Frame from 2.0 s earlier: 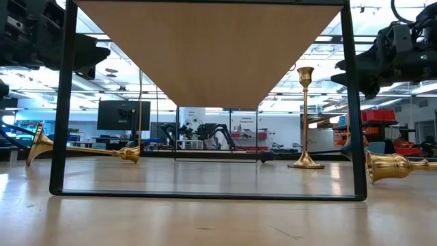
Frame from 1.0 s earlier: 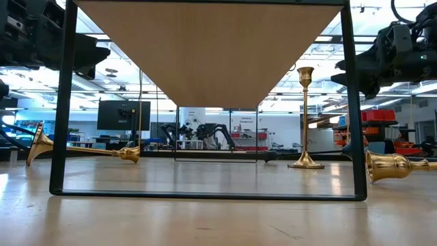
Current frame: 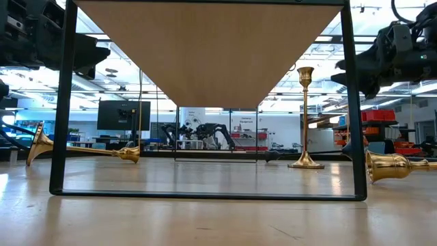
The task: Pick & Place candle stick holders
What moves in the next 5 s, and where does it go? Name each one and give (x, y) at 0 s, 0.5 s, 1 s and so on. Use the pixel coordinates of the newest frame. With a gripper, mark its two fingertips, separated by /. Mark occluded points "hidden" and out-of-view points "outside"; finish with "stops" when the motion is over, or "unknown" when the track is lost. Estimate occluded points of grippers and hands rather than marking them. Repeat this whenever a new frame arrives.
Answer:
gold candlestick holder: (306, 119) (306, 119) (306, 119) (306, 119) (306, 119) (306, 119) (306, 119) (305, 117) (308, 98) hidden hidden
right gripper: (335, 66)/(330, 79) (335, 59)/(330, 73) (331, 73)/(329, 87) (328, 91)/(322, 106) (319, 91)/(314, 104) (308, 93)/(305, 105) (290, 105)/(290, 113) (286, 111)/(286, 114) (290, 95)/(290, 98) outside outside

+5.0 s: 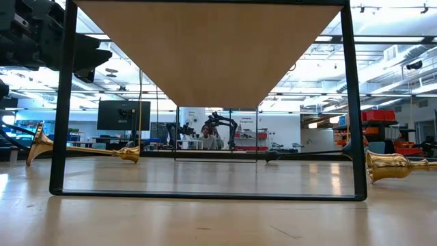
right gripper: outside outside outside outside outside (273, 24)/(274, 27) (273, 24)/(274, 27) (279, 16)/(281, 27) (288, 36)/(290, 46) (302, 88)/(299, 87) (311, 123)/(307, 119)

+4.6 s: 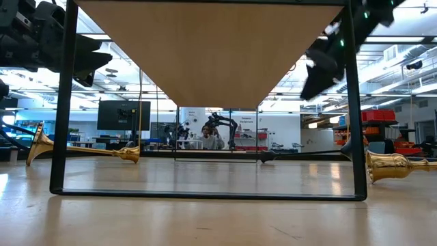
black candlestick holder: (312, 152) (312, 152) (312, 150) (311, 140) (311, 130) (311, 124) hidden hidden hidden hidden hidden
left gripper: (113, 56)/(102, 42) (113, 56)/(102, 42) (113, 55)/(102, 42) (113, 53)/(102, 39) (113, 50)/(102, 36) (113, 44)/(103, 30) (113, 33)/(104, 18) (117, 18)/(105, 6) (119, 8)/(106, 0) outside outside
right gripper: (305, 100)/(300, 96) (312, 128)/(309, 125) (317, 150)/(315, 146) (311, 144)/(309, 141) (305, 138)/(304, 135) (294, 101)/(293, 101) (281, 51)/(281, 54) outside outside outside outside

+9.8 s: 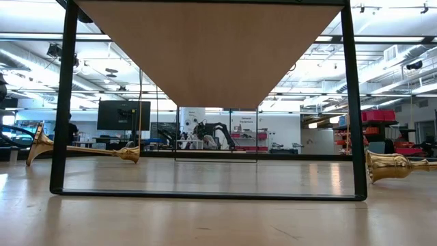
gold candlestick holder: (83, 149) (83, 149) (83, 149) (83, 149) (83, 149) (83, 149) (83, 149) (83, 149) (79, 149) (75, 128) (65, 50)
left gripper: outside outside outside (106, 108)/(113, 103) (87, 133)/(94, 128) (79, 152)/(85, 146) (77, 161)/(81, 156) (77, 162)/(80, 159) (72, 161)/(74, 159) (71, 141)/(74, 139) (72, 63)/(76, 61)

